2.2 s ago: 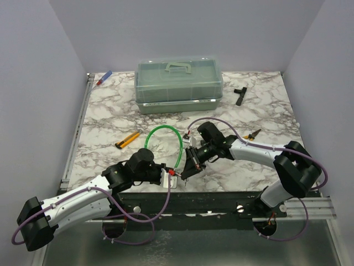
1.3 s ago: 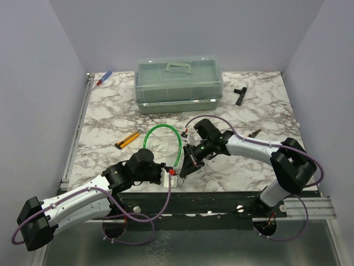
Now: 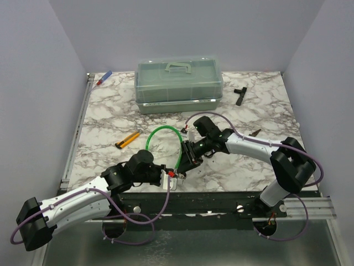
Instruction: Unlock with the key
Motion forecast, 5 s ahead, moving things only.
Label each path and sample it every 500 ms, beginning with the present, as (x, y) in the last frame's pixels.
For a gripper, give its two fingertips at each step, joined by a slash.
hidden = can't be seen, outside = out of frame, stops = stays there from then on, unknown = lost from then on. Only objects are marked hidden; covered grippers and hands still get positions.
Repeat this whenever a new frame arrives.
green cable lock: (164, 151) (164, 152) (165, 152) (165, 152) (165, 153) (163, 154) (161, 154) (159, 155) (158, 155) (163, 154) (163, 154)
robot's right gripper: (178, 172)/(181, 172) (180, 173)/(183, 174) (179, 176)/(181, 176) (179, 176)/(180, 177) (180, 177)/(180, 177) (180, 175)/(180, 175) (180, 174)/(180, 174) (177, 177)/(177, 177) (176, 173)/(177, 173) (173, 169)/(185, 161) (183, 165)/(198, 155)

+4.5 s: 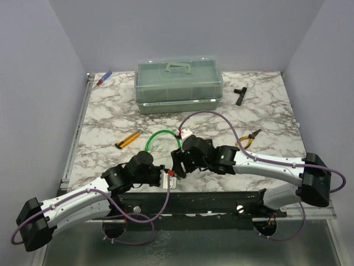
robot's right gripper: (173, 169)/(184, 162) (182, 164)/(197, 155) (190, 171)/(200, 156) (184, 181)/(187, 164) (182, 182)/(182, 170) (179, 181)/(180, 172) (178, 178)/(178, 174) (178, 177)/(178, 176) (177, 174)/(177, 174) (179, 171)/(179, 171) (181, 170)/(181, 170)

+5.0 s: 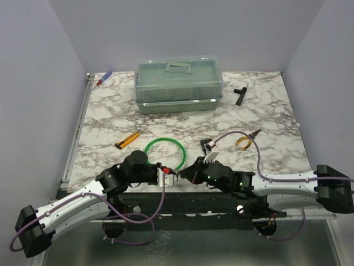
green cable lock: (165, 156) (165, 156) (165, 156) (164, 155) (163, 155) (165, 154) (165, 153) (167, 152) (168, 151) (169, 150) (181, 144)
small silver keys on a ring: (178, 176) (181, 174) (181, 173) (182, 173) (182, 173) (184, 174) (184, 173) (184, 174) (185, 176) (184, 177) (179, 175)
robot's right gripper: (181, 170)/(181, 170) (182, 163)/(192, 166) (189, 155)/(195, 162) (177, 160)/(180, 164) (176, 159)/(177, 160) (179, 157)/(180, 158) (179, 158)/(180, 159) (180, 157)/(181, 158) (182, 150)/(183, 151) (185, 148)/(186, 148) (207, 132)/(208, 132)

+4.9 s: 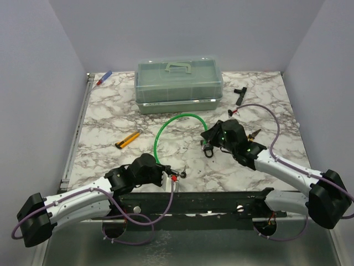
small silver keys on a ring: (180, 175) (173, 177) (169, 177) (169, 177) (171, 175) stops
robot's left gripper: (170, 169)/(170, 172) (158, 165)/(158, 168) (154, 166)/(154, 168) (156, 163)/(154, 168) (157, 153)/(154, 170) (156, 152)/(153, 170) (157, 150)/(157, 169) (163, 151)/(165, 169) (167, 144)/(173, 160) (173, 138)/(183, 147) (168, 143)/(179, 149)
robot's right gripper: (204, 133)/(205, 134) (214, 132)/(216, 133) (211, 136)/(212, 137) (210, 140)/(211, 140) (210, 140)/(211, 140) (210, 140)/(211, 140) (208, 137)/(216, 141) (209, 128)/(222, 135) (211, 129)/(226, 136) (209, 136)/(223, 142) (201, 137)/(215, 145)

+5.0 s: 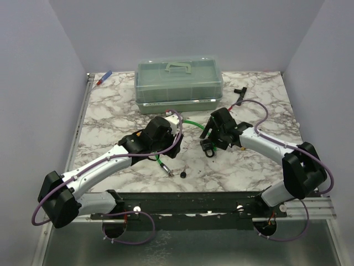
black padlock: (207, 148) (207, 147) (207, 146) (196, 147) stops
robot's left gripper: (168, 143)/(179, 149) (165, 142)/(176, 148) (164, 141)/(175, 147) (164, 141)/(175, 147) (163, 142)/(174, 148) (174, 134)/(184, 136) (176, 139)/(186, 141) (177, 153)/(186, 155) (168, 142)/(183, 144) (160, 140)/(178, 143) (150, 141)/(167, 145)
robot's right gripper: (201, 137)/(215, 145) (200, 139)/(212, 149) (202, 141)/(210, 146) (187, 149)/(202, 143) (193, 141)/(204, 142) (201, 157)/(208, 159) (201, 149)/(208, 151) (210, 142)/(217, 144) (199, 136)/(215, 141) (190, 140)/(207, 145) (189, 147)/(203, 149)

